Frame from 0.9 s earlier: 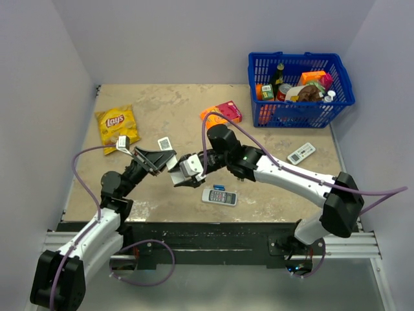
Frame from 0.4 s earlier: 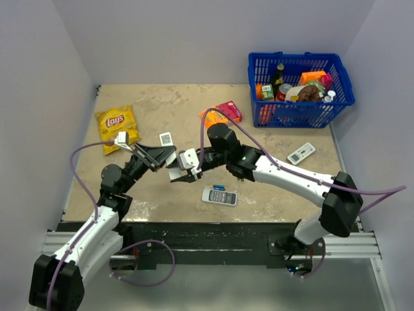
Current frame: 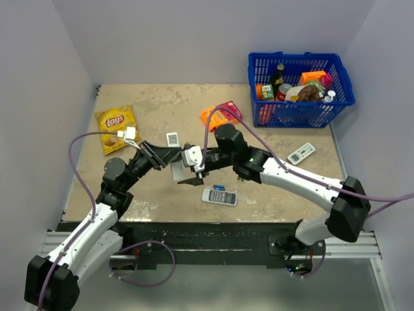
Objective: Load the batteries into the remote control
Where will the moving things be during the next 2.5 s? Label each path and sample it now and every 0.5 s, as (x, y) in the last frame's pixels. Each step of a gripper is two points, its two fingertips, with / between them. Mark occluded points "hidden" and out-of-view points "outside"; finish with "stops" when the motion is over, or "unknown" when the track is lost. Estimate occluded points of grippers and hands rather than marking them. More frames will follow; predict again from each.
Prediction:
white remote control with QR label: (175, 157) (178, 156) (177, 164) (175, 162) (190, 155) (203, 154)
robot's left gripper: (179, 148)/(181, 148) (181, 148)/(183, 148) (179, 159)/(181, 158) (176, 156)/(178, 155) (148, 150)/(165, 144) (99, 152)/(123, 147)
robot's right gripper: (178, 181)/(173, 160) (195, 179)/(197, 151) (183, 178)/(196, 161) (174, 177)/(180, 173) (196, 166)/(202, 162) (204, 168)/(212, 163)

